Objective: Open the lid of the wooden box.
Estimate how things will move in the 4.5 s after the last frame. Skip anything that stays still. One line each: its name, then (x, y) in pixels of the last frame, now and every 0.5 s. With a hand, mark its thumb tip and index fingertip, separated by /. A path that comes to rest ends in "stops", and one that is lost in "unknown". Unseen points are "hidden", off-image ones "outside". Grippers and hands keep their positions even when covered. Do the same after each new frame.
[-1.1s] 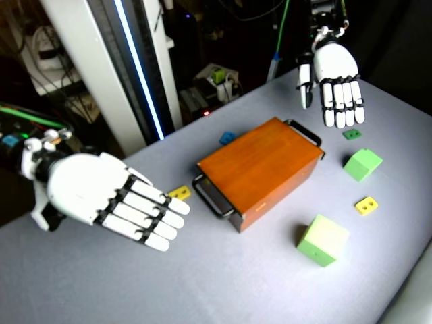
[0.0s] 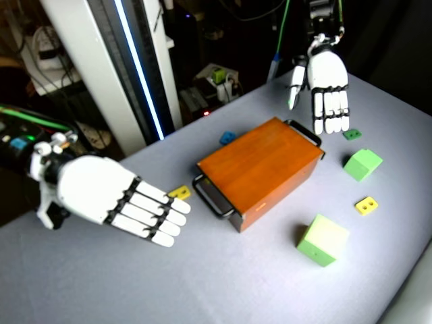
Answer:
wooden box with hinged lid: (259, 173) (259, 173) (259, 173) (259, 173) (260, 172) (262, 168) (269, 167) (280, 177) (293, 199) (292, 203)
left white robot hand: (144, 188)/(188, 209) (158, 185)/(200, 205) (165, 188)/(206, 208) (167, 190)/(208, 211) (168, 189)/(210, 210) (169, 185)/(214, 203) (171, 184)/(217, 202) (178, 192)/(219, 215) (180, 197)/(224, 219) (177, 196)/(225, 216)
right white robot hand: (291, 108)/(318, 133) (284, 111)/(310, 135) (281, 112)/(306, 137) (276, 115)/(300, 136) (277, 114)/(301, 135) (280, 109)/(306, 128) (287, 109)/(314, 119) (298, 111)/(331, 121) (304, 119)/(344, 130) (303, 116)/(346, 124)

